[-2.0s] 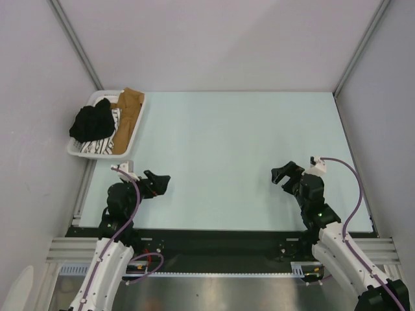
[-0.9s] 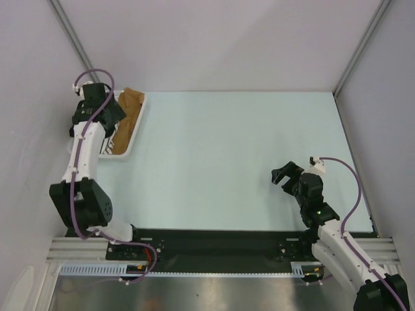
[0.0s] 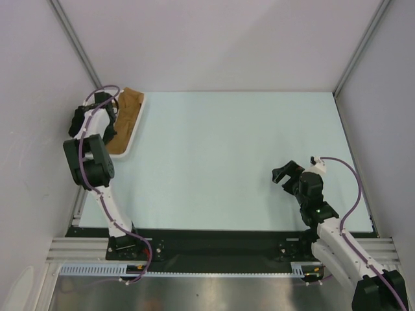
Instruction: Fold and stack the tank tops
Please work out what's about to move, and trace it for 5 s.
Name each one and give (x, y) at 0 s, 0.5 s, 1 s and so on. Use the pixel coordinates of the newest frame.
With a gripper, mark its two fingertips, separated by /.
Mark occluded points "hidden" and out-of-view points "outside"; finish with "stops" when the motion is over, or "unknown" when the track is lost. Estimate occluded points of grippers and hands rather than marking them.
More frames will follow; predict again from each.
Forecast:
black-and-white striped tank top: hidden hidden (101, 109) (118, 115) (134, 112) (144, 117) (160, 129) (167, 134) stops
black tank top: (91, 122) (91, 130) (92, 137) (104, 136) (112, 133) (119, 132) (126, 132) stops
robot's left gripper: (103, 144)/(103, 144) (90, 88)/(90, 88) (111, 117)/(111, 117) (126, 122)/(126, 122) (146, 117)/(146, 117) (146, 109)/(147, 106) (126, 117)/(139, 103) (119, 136)/(135, 127) (126, 134)/(126, 134) (98, 135)/(107, 122) (115, 141)/(129, 126)

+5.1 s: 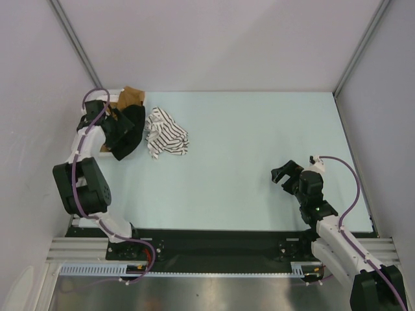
black-and-white striped tank top: (167, 134) (167, 134) (167, 134) (167, 134) (167, 134) (167, 136) (178, 145) (196, 167) (200, 184) (200, 183) (201, 181)
black tank top: (128, 132) (127, 133) (123, 135) (121, 136) (121, 136) (121, 136) (121, 136) (121, 136) hidden hidden (121, 136)
robot's left gripper: (120, 143)/(134, 129) (121, 136)/(121, 136) (103, 140)/(109, 121) (135, 144)/(150, 131) (147, 161)/(163, 155) (153, 150)/(153, 150) (186, 126)/(186, 126) (174, 96)/(174, 96) (192, 124)/(192, 124) (185, 113)/(185, 113) (180, 116)/(180, 116)
robot's right gripper: (273, 170)/(289, 180) (273, 170)/(289, 180) (273, 170)/(289, 180) (272, 170)/(287, 179) (271, 170)/(286, 178) (271, 170)/(286, 178) (270, 170)/(285, 177) (262, 172)/(274, 174) (230, 196)/(241, 187) (214, 223)/(225, 212) (185, 220)/(194, 210)

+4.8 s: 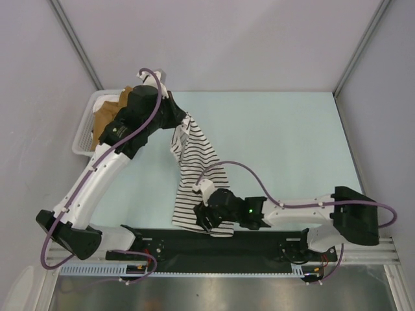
black-and-white striped tank top: (200, 181) (203, 181) (202, 181) (194, 180) (214, 177) (226, 175) stops
robot's left gripper: (184, 113)/(184, 113) (182, 118)/(182, 118) (181, 117)/(181, 117) (163, 123)/(163, 123) (145, 129)/(145, 129) (168, 142)/(168, 142) (160, 135)/(179, 127) (176, 156)/(194, 152) (173, 163)/(192, 159) (175, 161)/(190, 157) (180, 170)/(191, 167)
robot's right gripper: (197, 223)/(206, 212) (177, 227)/(184, 215) (180, 220)/(180, 220) (215, 187)/(215, 187) (276, 145)/(276, 145) (276, 138)/(276, 138) (280, 132)/(287, 138) (276, 154)/(285, 160) (275, 162)/(283, 166) (278, 164)/(278, 164) (280, 160)/(280, 160)

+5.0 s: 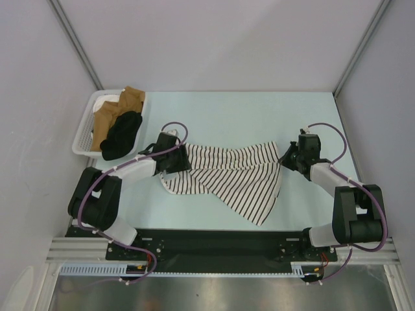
black-and-white striped tank top: (227, 175) (227, 175) (227, 174) (226, 170) (221, 154) (227, 183) (225, 183) (225, 161) (225, 156) stops
robot's left gripper: (180, 169)/(191, 167) (183, 164)/(190, 163) (185, 165)/(185, 165) (182, 142)/(182, 142) (151, 132)/(151, 132) (152, 133)/(152, 133) (180, 140)/(180, 140) (179, 106)/(194, 99) (176, 148)/(195, 144) (173, 188)/(191, 185) (172, 195)/(190, 191)
robot's right gripper: (280, 161)/(280, 161) (280, 160)/(280, 160) (280, 159)/(280, 159) (286, 139)/(286, 139) (307, 129)/(307, 129) (321, 129)/(321, 129) (281, 132)/(281, 132) (278, 92)/(290, 103) (278, 137)/(289, 145) (286, 186)/(295, 195) (284, 188)/(289, 192)

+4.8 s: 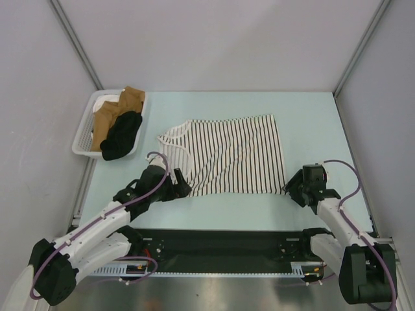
black-and-white striped tank top: (225, 156) (228, 158) (231, 160) (232, 161) (231, 163) (231, 161) (231, 159) stops
robot's left gripper: (172, 192)/(190, 188) (178, 200)/(194, 197) (189, 207)/(200, 204) (200, 198)/(200, 198) (195, 201)/(195, 201) (196, 189)/(196, 189) (195, 177)/(195, 177) (190, 170)/(197, 167) (174, 149)/(194, 143) (183, 133)/(199, 131) (187, 133)/(198, 130)
robot's right gripper: (283, 188)/(292, 196) (294, 191)/(294, 191) (297, 194)/(297, 194) (297, 194)/(297, 194) (301, 190)/(301, 190) (301, 174)/(301, 174) (296, 158)/(296, 158) (287, 148)/(296, 158) (281, 125)/(290, 130) (275, 121)/(285, 125) (276, 122)/(282, 124)

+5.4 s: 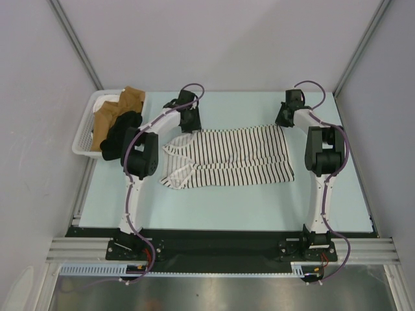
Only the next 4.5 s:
black-and-white striped tank top: (229, 157) (229, 157) (229, 159) (228, 163) (228, 166) (228, 167) (228, 168) (229, 168) (230, 168) (220, 169)
robot's left gripper: (193, 132)/(200, 131) (197, 130)/(197, 130) (194, 129)/(194, 129) (193, 148)/(193, 148) (194, 160)/(194, 160) (194, 166)/(194, 166) (175, 168)/(194, 164) (171, 193)/(187, 188) (172, 180)/(181, 175) (191, 135)/(198, 131)
robot's right gripper: (279, 124)/(279, 124) (279, 124)/(279, 124) (283, 125)/(283, 125) (286, 140)/(286, 140) (290, 151)/(290, 151) (291, 157)/(292, 158) (291, 151)/(302, 159) (280, 142)/(290, 147) (281, 149)/(281, 149) (251, 192)/(254, 192)

